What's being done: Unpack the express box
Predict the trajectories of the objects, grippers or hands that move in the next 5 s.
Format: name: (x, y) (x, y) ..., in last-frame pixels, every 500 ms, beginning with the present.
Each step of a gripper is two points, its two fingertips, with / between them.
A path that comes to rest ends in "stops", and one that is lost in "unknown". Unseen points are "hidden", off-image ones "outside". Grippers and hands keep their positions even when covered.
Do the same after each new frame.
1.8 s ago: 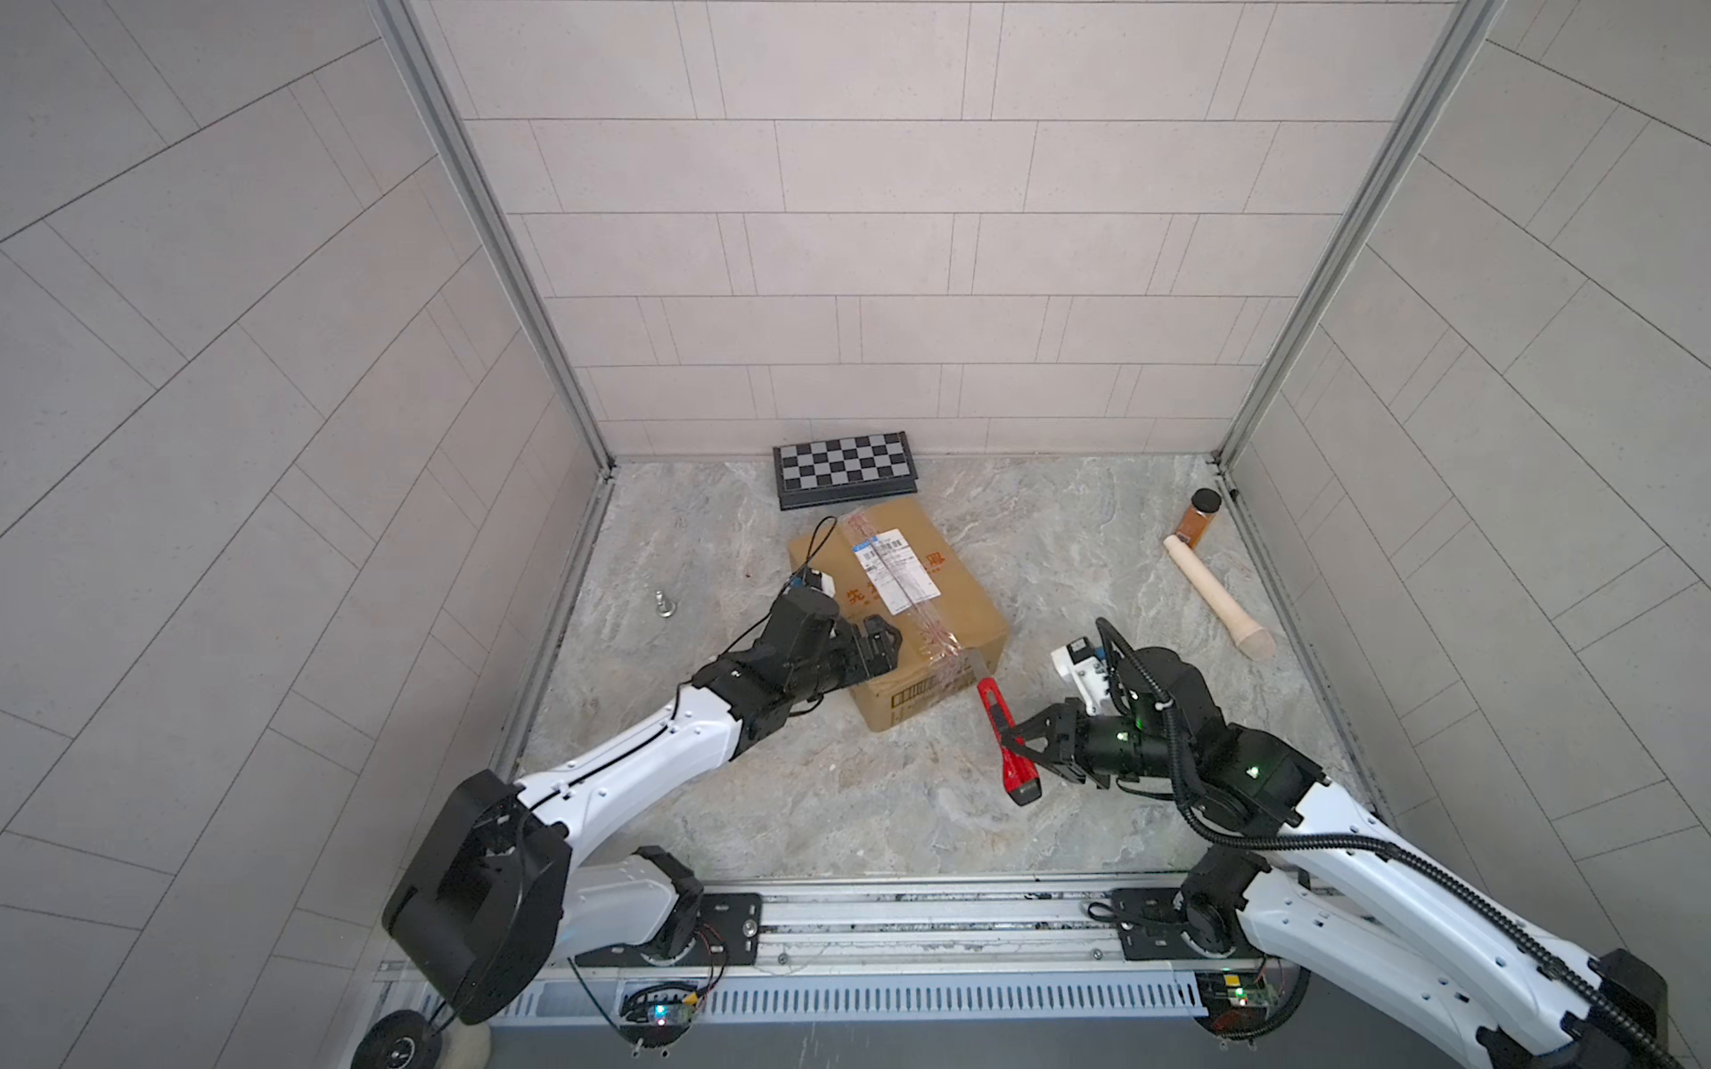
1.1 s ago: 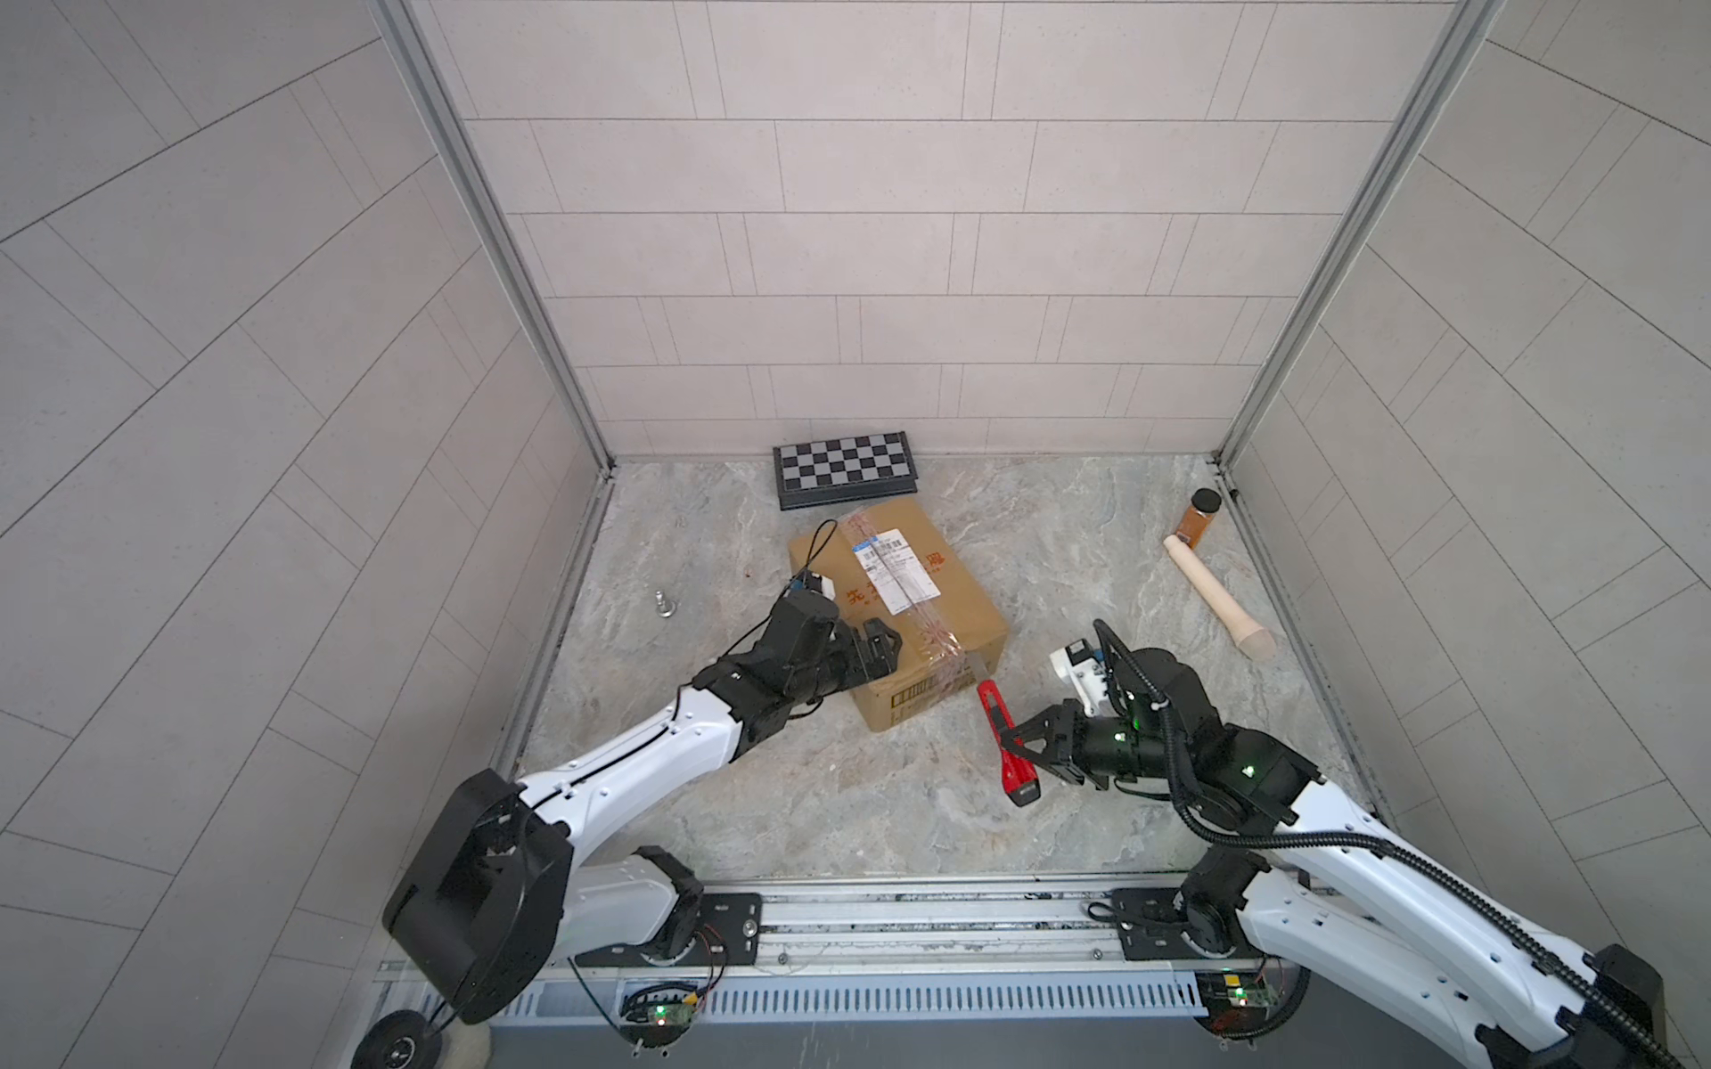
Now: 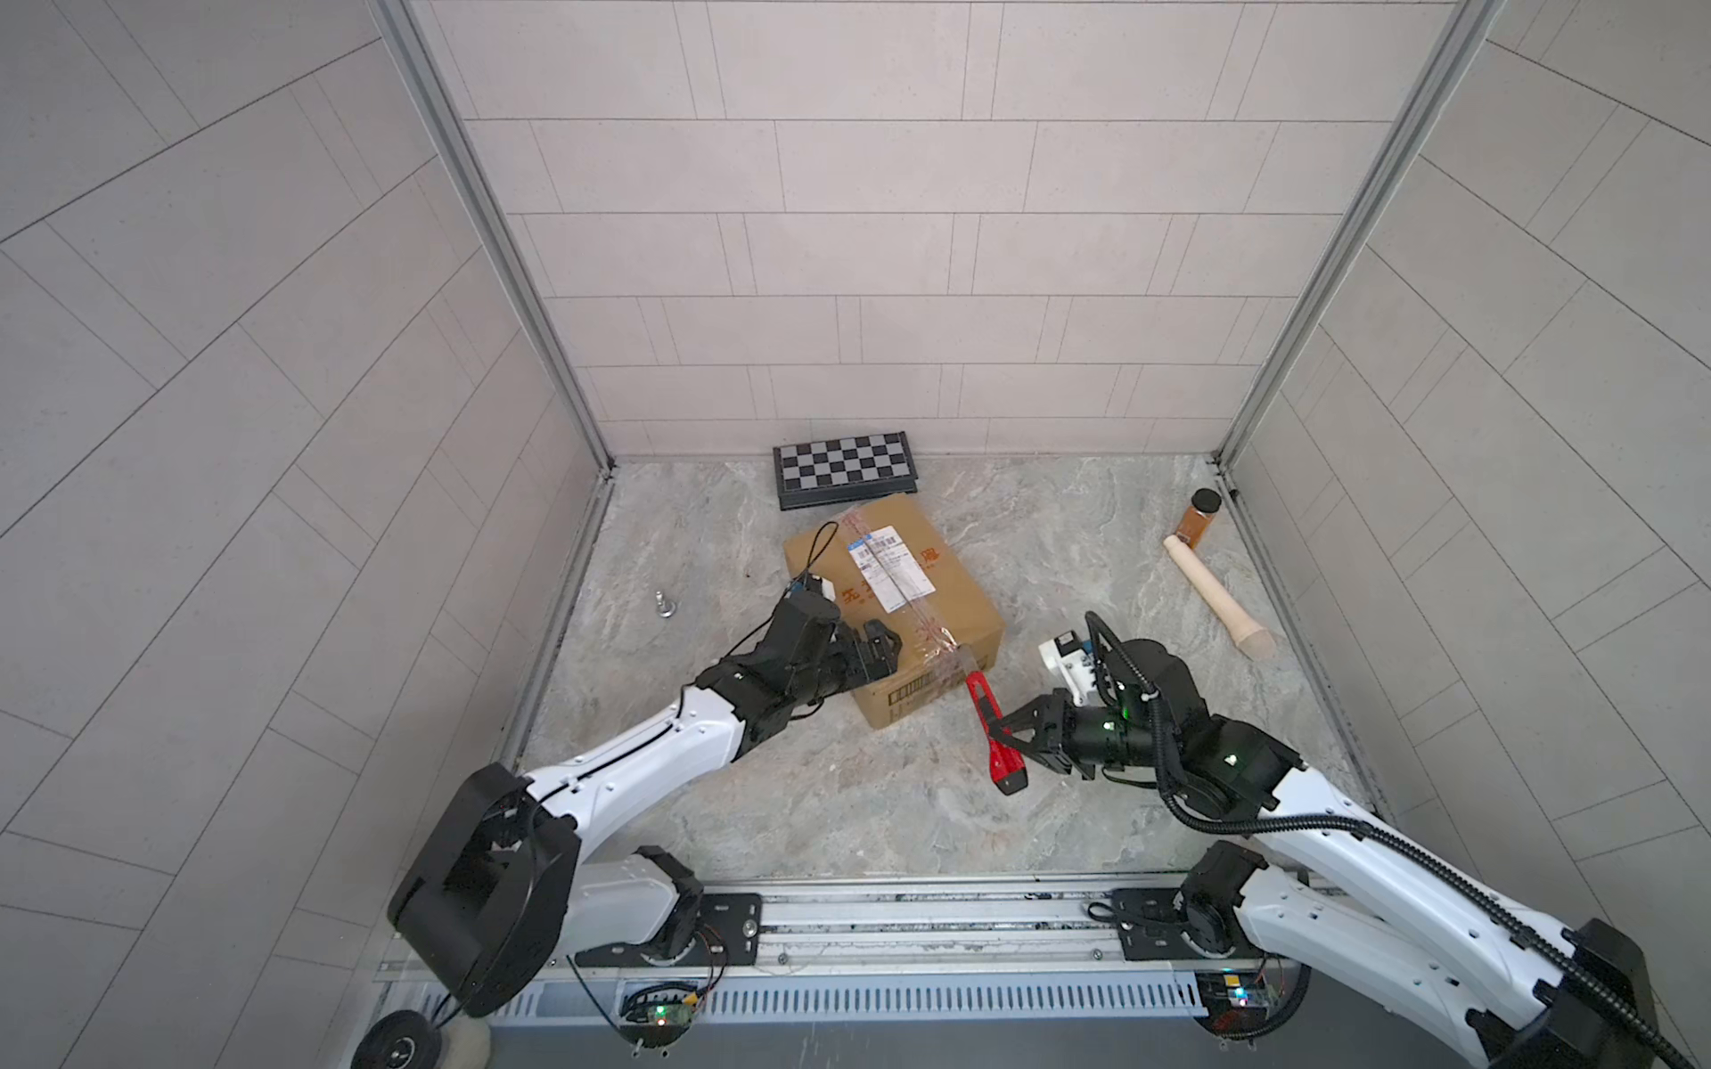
red utility knife: (992, 724) (986, 723) (978, 721) (968, 719) (958, 719) (948, 719) (940, 719) (938, 719) (943, 719) (936, 707) (927, 711)
right gripper: (987, 722)/(997, 740) (981, 721)/(989, 738) (972, 718)/(981, 737) (962, 717)/(973, 735) (953, 716)/(964, 735) (943, 716)/(953, 735) (934, 718)/(943, 735) (933, 718)/(941, 735) (937, 717)/(945, 735) (930, 706)/(938, 723) (922, 709)/(930, 727)

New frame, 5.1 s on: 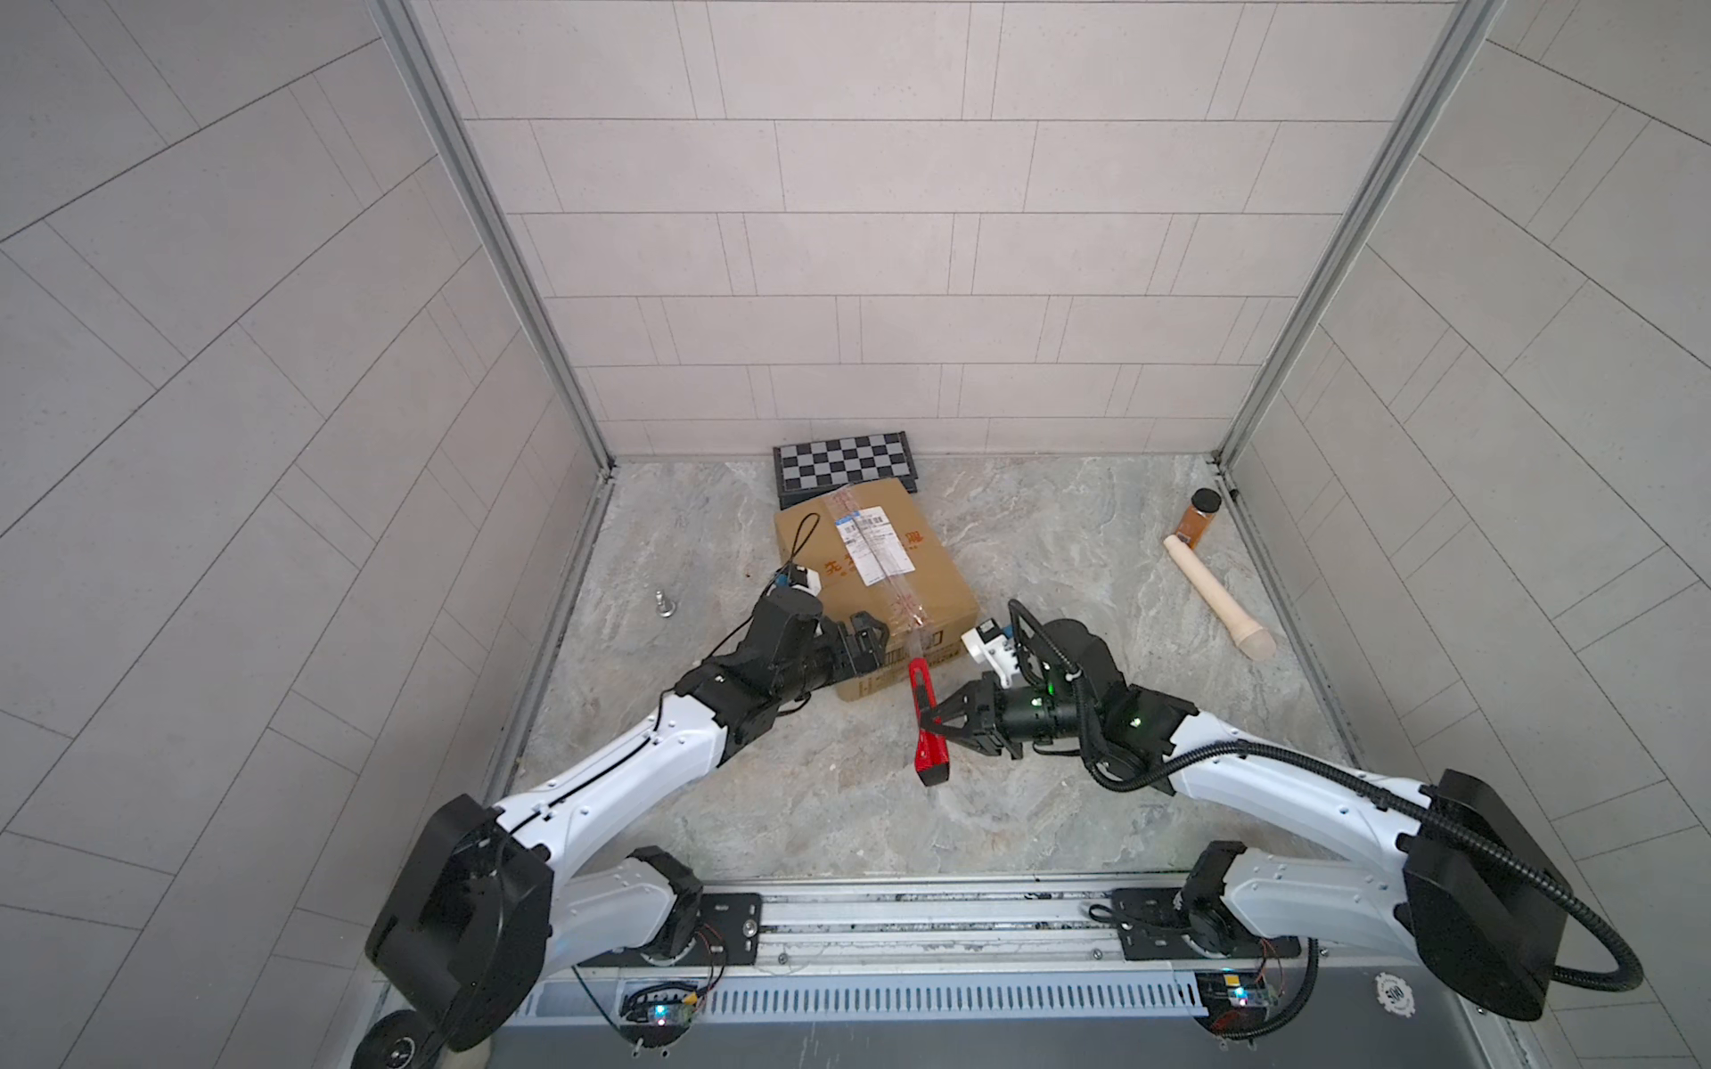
cardboard express box: (877, 588) (880, 585) (880, 588) (881, 586) (888, 574) (893, 556) (906, 560) (927, 571) (949, 583) (949, 583) (917, 576)
red utility knife: (925, 714) (917, 724) (985, 719) (1000, 710) (993, 659) (1018, 630) (1039, 620) (1054, 597) (1069, 575) (1074, 632) (1013, 593)
left gripper: (874, 617)/(882, 660) (877, 615)/(888, 657) (835, 568)/(844, 606) (809, 487)/(814, 516) (831, 491)/(834, 522) (810, 509)/(814, 544) (819, 530)/(824, 565) (871, 571)/(869, 607) (922, 612)/(914, 649) (867, 507)/(870, 540) (868, 566)/(865, 602)
right gripper: (920, 711)/(928, 730) (912, 722)/(920, 738) (981, 719)/(989, 738) (999, 711)/(1007, 729) (989, 662)/(998, 678) (1018, 631)/(1023, 647) (1038, 620)/(1043, 635) (1052, 597)/(1058, 612) (1067, 575)/(1072, 588) (1071, 632)/(1077, 648) (1010, 591)/(1017, 607)

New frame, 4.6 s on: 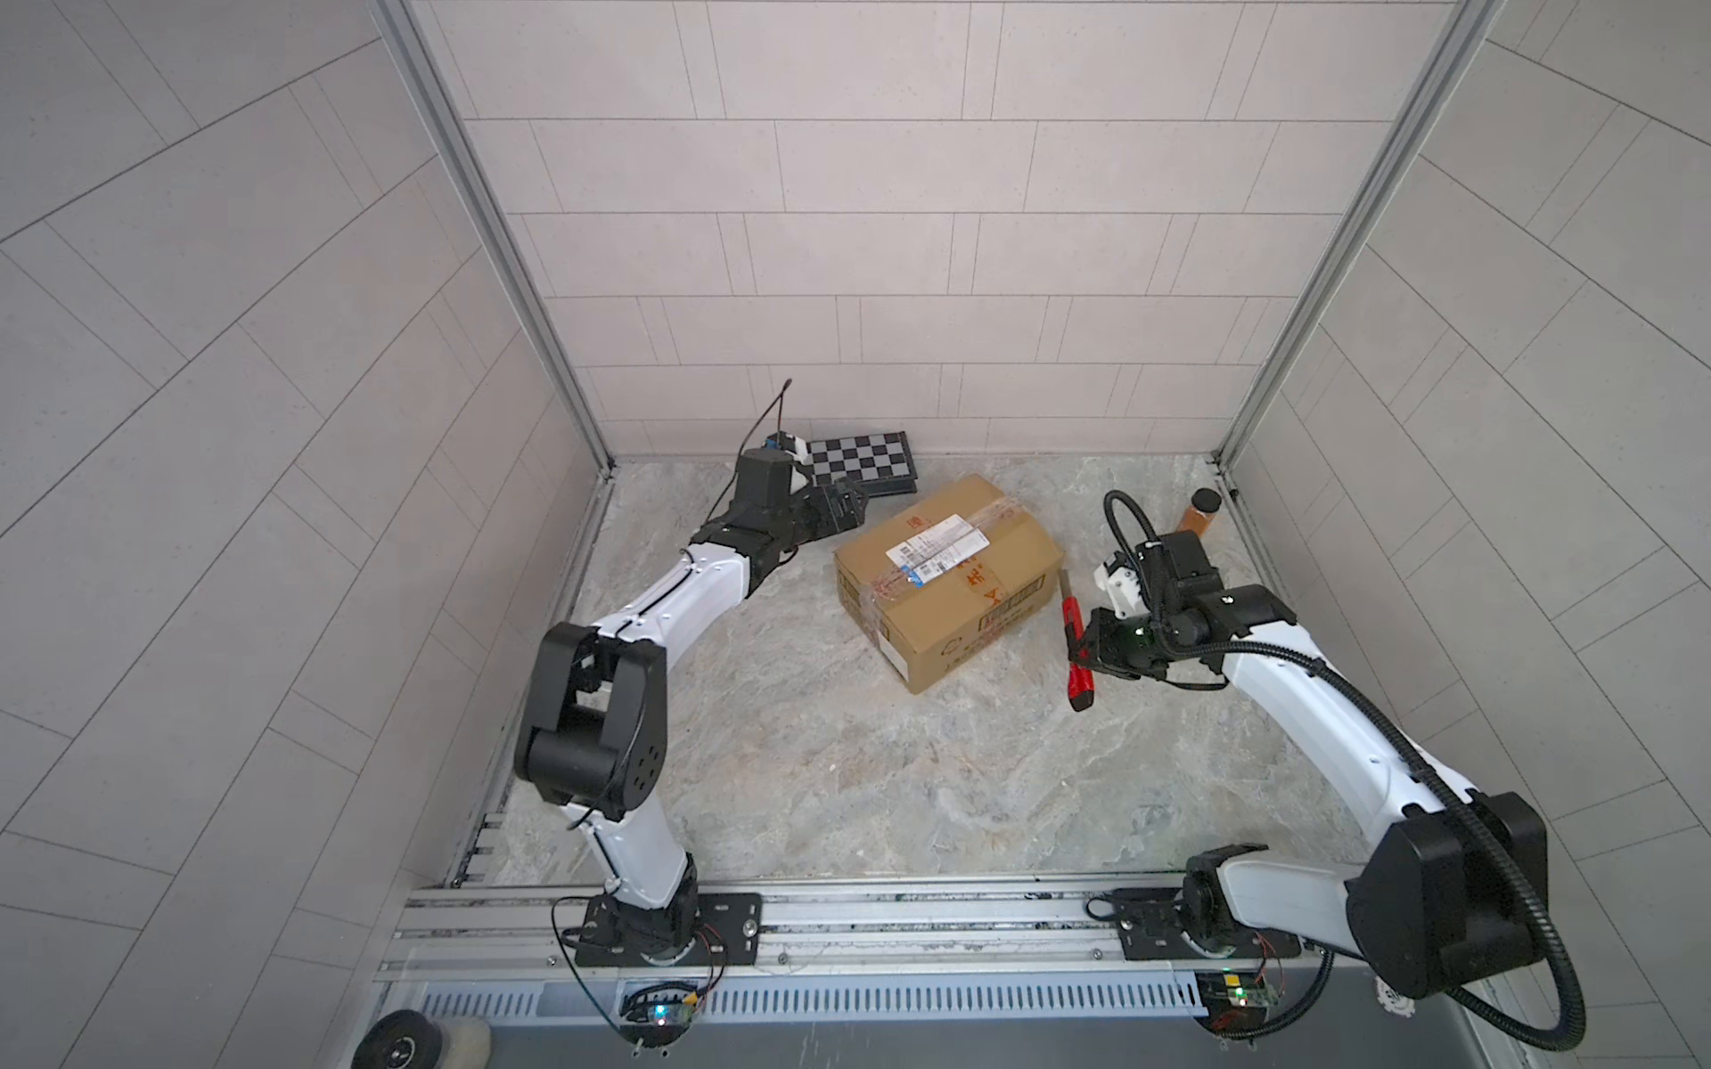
cardboard express box: (949, 583) (909, 575) (897, 576) stops
red utility knife: (1075, 644) (997, 580) (1006, 647) (995, 693) (972, 711) (971, 723) (966, 719) (965, 716) (964, 714) (960, 710) (951, 707)
left gripper: (855, 486)/(861, 518) (872, 585)/(866, 623) (870, 595)/(866, 633) (872, 602)/(869, 640) stops
right gripper: (1072, 644)/(1077, 660) (995, 577)/(1002, 593) (1006, 647)/(1013, 665) (996, 695)/(1001, 714) (970, 711)/(977, 729) (967, 722)/(976, 739) (961, 717)/(970, 736) (961, 716)/(969, 735) (960, 714)/(969, 733) (955, 710)/(966, 729) (945, 707)/(956, 725)

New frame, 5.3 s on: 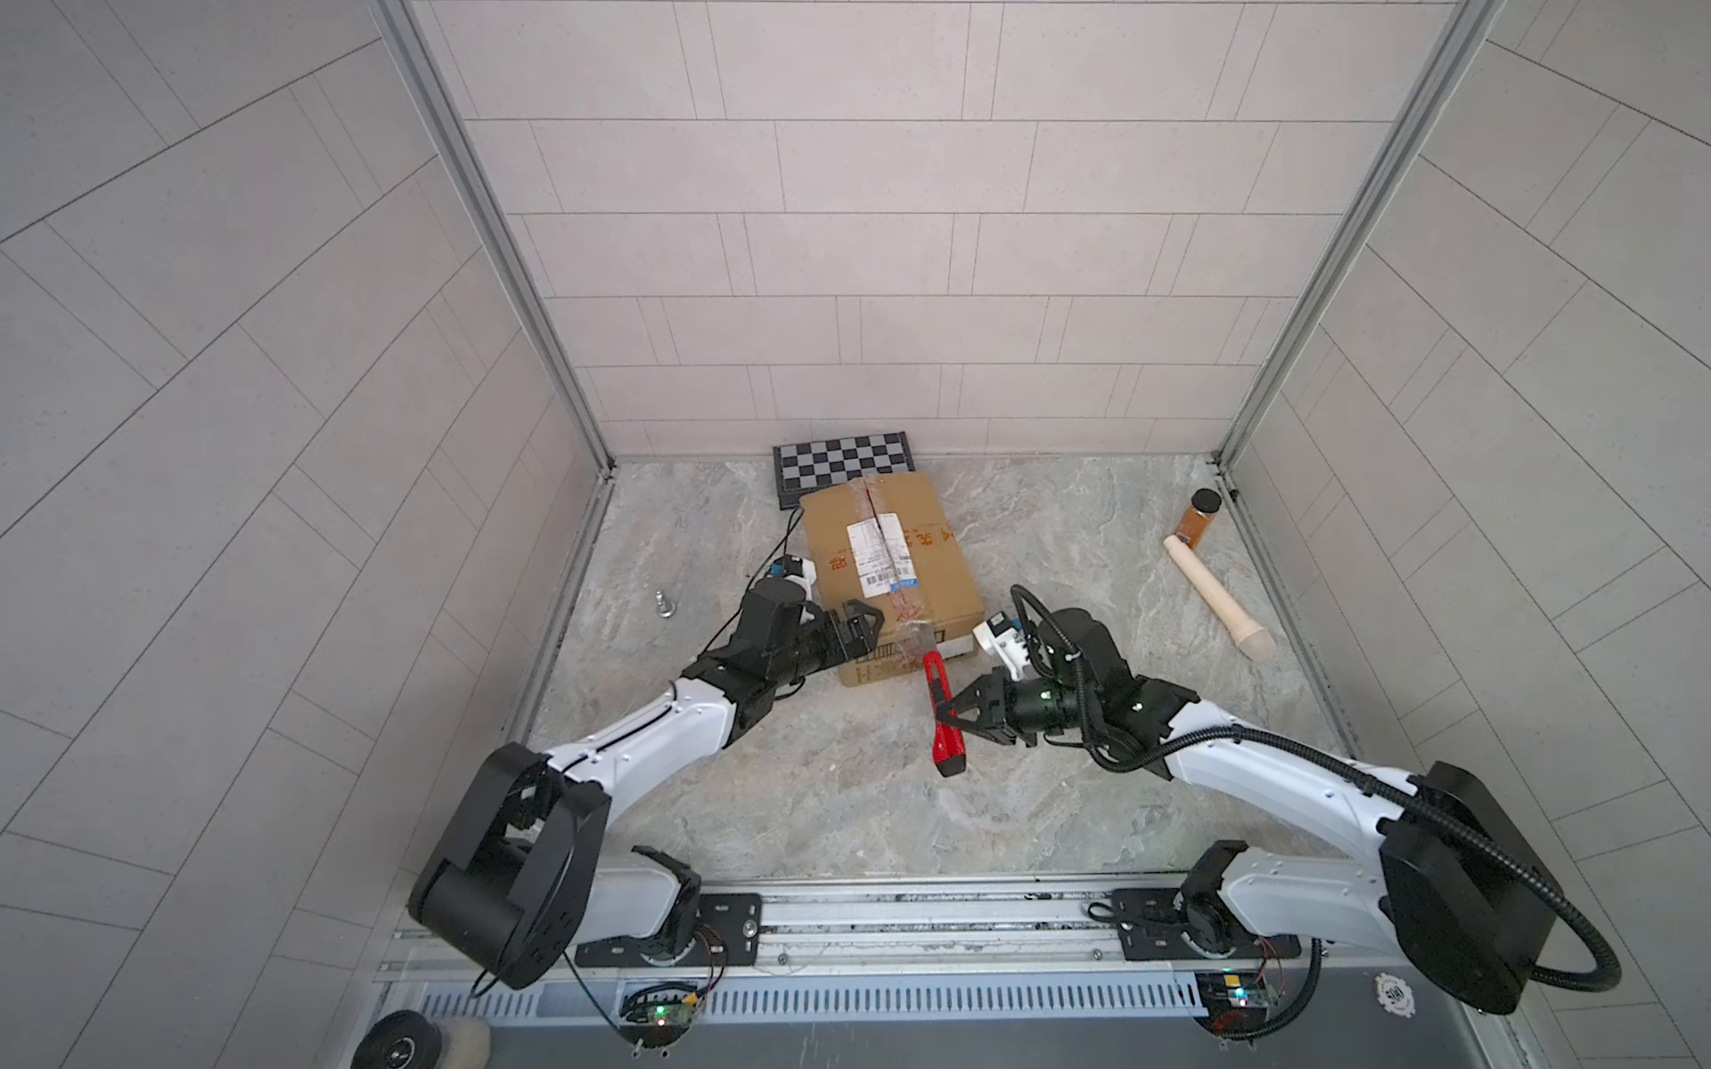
red utility knife: (941, 706) (936, 698) (920, 695) (919, 701) (918, 707) (917, 714) (1002, 680) (1049, 656) (1039, 645) (1029, 633) (1029, 633)
right gripper: (936, 706)/(946, 722) (930, 698)/(938, 714) (914, 698)/(925, 714) (914, 702)/(924, 719) (914, 706)/(923, 724) (914, 711)/(922, 730) (1000, 682)/(1008, 701) (1046, 658)/(1054, 677) (1035, 641)/(1043, 659) (1024, 623)/(1032, 641) (977, 600)/(988, 626)

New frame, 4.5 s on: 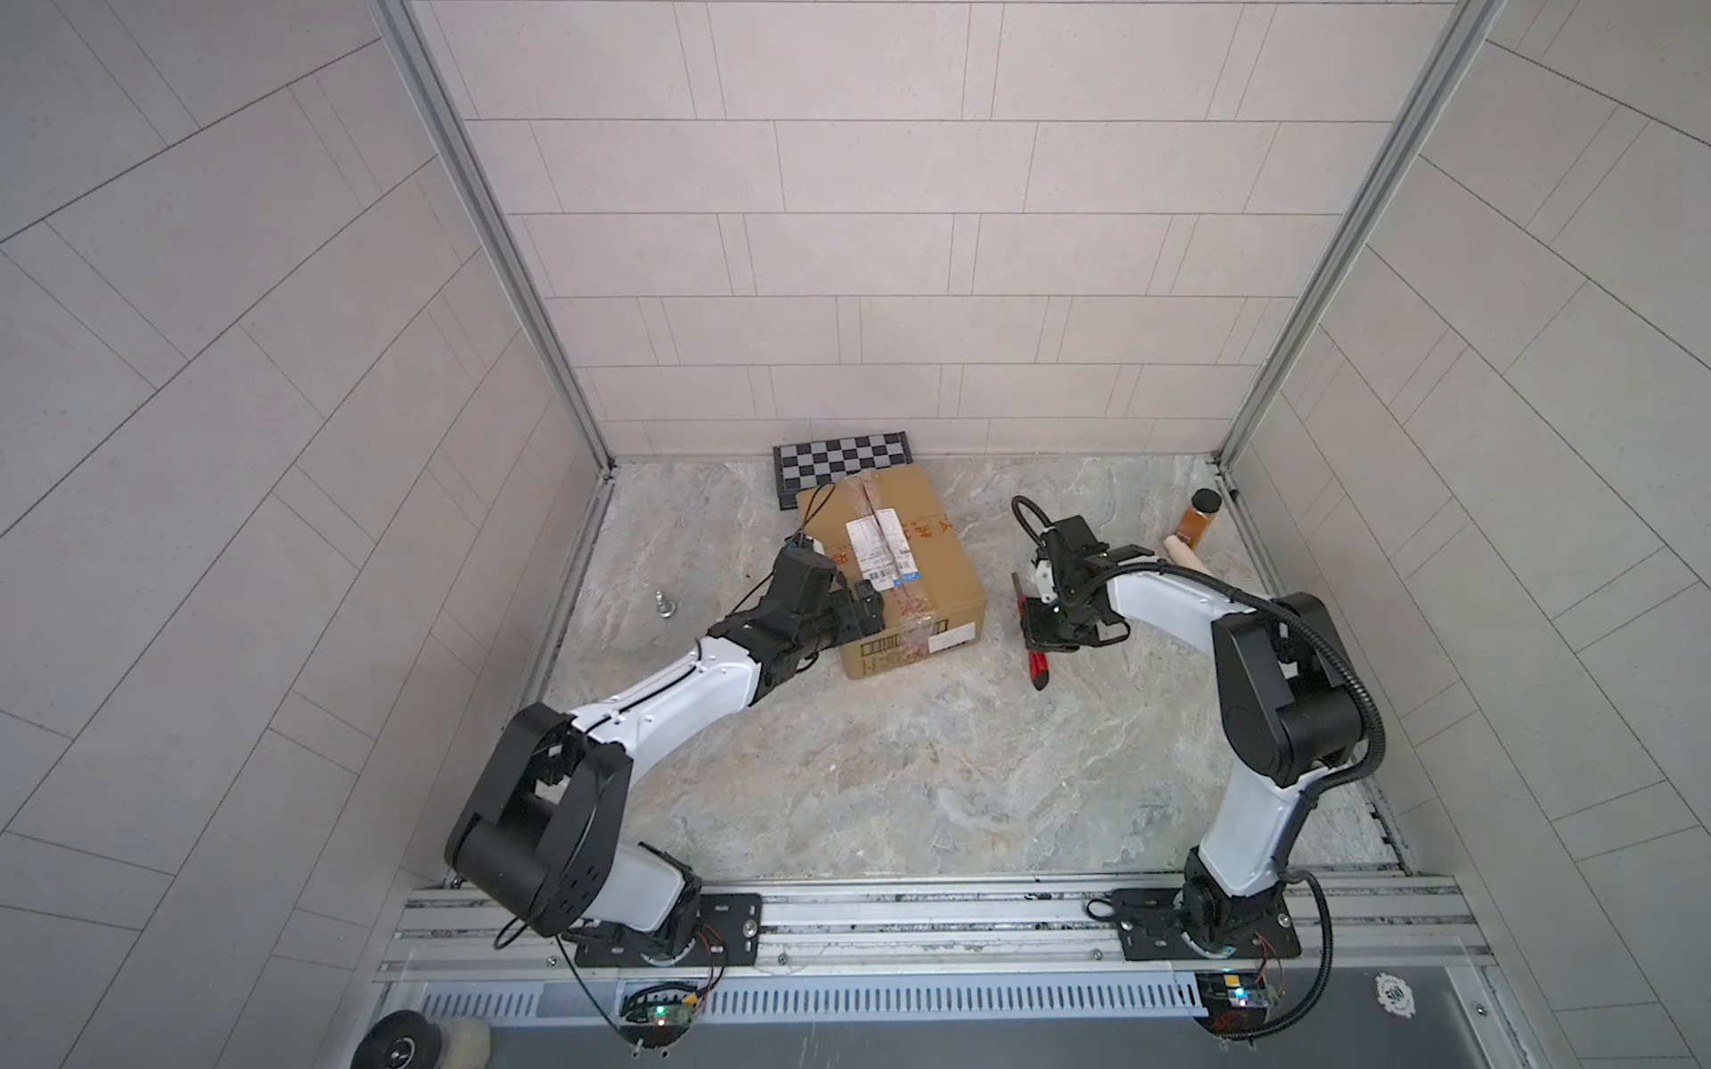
left gripper: (872, 585)/(882, 628) (871, 585)/(881, 627) (870, 585)/(880, 626) (869, 586)/(880, 625) (869, 588)/(880, 625) (873, 588)/(882, 625) (870, 581)/(878, 619) (854, 563)/(860, 602) (851, 553)/(858, 591) (842, 572)/(850, 609) (842, 580)/(850, 617)
right gripper: (1024, 623)/(1032, 641) (977, 600)/(988, 626) (930, 577)/(944, 611) (888, 559)/(904, 598) (864, 561)/(880, 593) (870, 570)/(886, 598) (887, 561)/(900, 590) (918, 532)/(926, 570) (921, 518)/(923, 556) (898, 518)/(901, 556) (834, 548)/(855, 585)

